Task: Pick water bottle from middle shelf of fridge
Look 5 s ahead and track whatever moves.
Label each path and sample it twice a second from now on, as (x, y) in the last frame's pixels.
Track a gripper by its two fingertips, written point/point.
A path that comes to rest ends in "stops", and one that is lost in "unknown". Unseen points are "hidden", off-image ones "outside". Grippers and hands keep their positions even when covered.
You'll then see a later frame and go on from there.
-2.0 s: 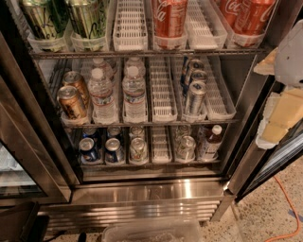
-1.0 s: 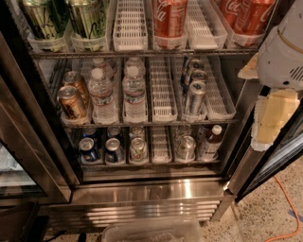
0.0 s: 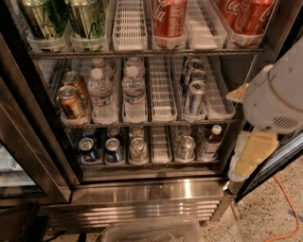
robot gripper: (226, 97)/(233, 179) (216, 100)/(213, 180) (215, 97)/(208, 176) (214, 100)/(199, 179) (207, 110)/(178, 183) (205, 103)/(167, 171) (202, 103)/(160, 167) (184, 106)/(137, 163) (172, 101)/(118, 149) (169, 102)/(109, 142) (169, 104)/(105, 138)

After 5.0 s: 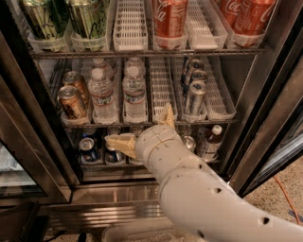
robot gripper: (169, 104)/(105, 138) (164, 104)/(100, 135) (161, 105)/(97, 131) (160, 101)/(100, 126) (156, 97)/(109, 116) (152, 95)/(115, 108) (152, 95)/(115, 108) (151, 91)/(115, 102) (149, 91)/(118, 100) (147, 92)/(121, 99) (147, 92)/(121, 99)

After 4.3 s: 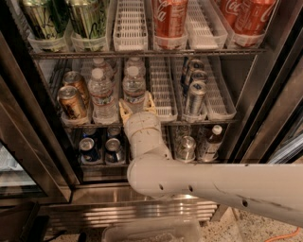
clear water bottle with white cap: (134, 94) (134, 94) (134, 93) (134, 93) (135, 90) (135, 86) (135, 86) (135, 88) (135, 90) (134, 95) (134, 101)
robot gripper: (147, 92)/(121, 99) (147, 92)/(121, 99) (147, 92)/(122, 99) (147, 92)/(122, 98) (148, 88)/(123, 95) (148, 85)/(122, 91) (148, 85)/(122, 91) (148, 87)/(121, 94) (148, 89)/(120, 97) (147, 95)/(119, 103) (147, 100)/(118, 110)

